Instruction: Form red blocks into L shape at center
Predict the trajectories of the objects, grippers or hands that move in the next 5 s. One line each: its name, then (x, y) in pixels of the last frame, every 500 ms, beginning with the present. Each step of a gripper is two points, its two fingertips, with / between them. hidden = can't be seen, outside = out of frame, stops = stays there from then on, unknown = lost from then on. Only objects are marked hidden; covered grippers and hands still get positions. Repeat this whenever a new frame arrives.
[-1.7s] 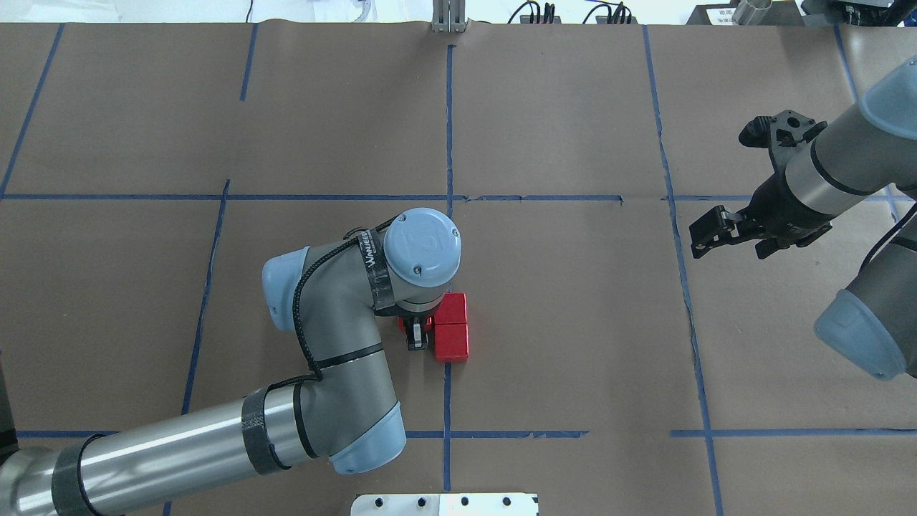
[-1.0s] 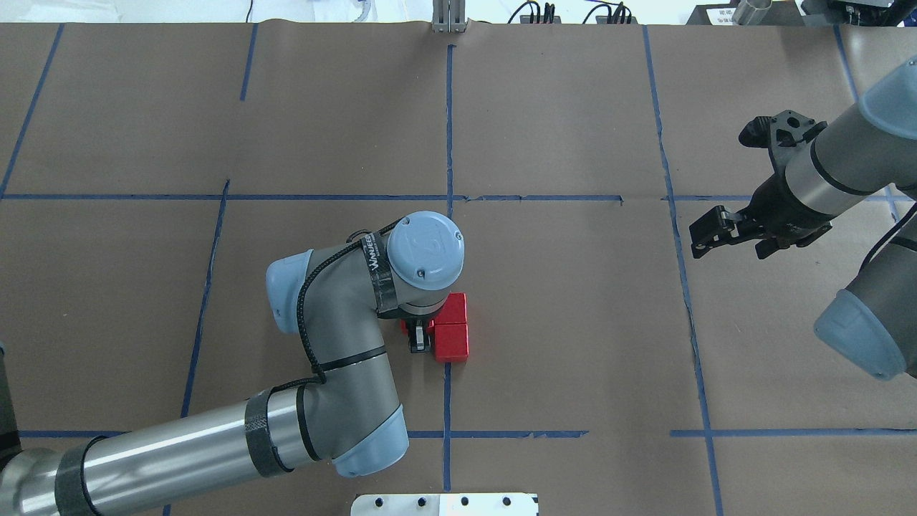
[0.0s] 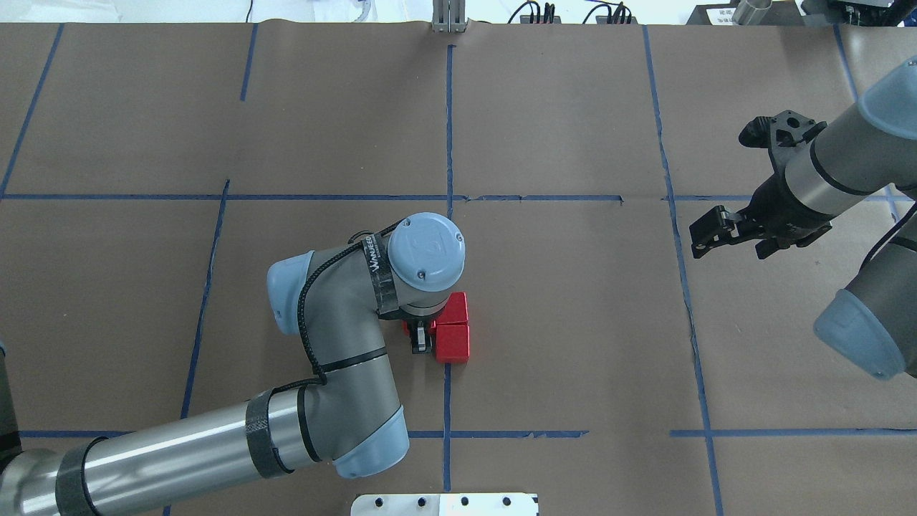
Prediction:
robot's left gripper: (419, 336)/(417, 305) (419, 335)/(417, 304) (419, 335)/(417, 304) (421, 345)/(418, 292) (419, 344)/(422, 289) (378, 325)/(394, 267) (253, 275)/(297, 223) (183, 236)/(239, 194) (147, 214)/(210, 181) (106, 198)/(176, 176) (21, 184)/(96, 173)
robot's right gripper: (696, 254)/(754, 254) (696, 253)/(754, 254) (696, 254)/(754, 254) (695, 254)/(754, 254) (696, 253)/(754, 254) (702, 248)/(761, 248) (755, 205)/(816, 211) (799, 180)/(862, 186) (836, 168)/(899, 172) (859, 165)/outside (905, 163)/outside

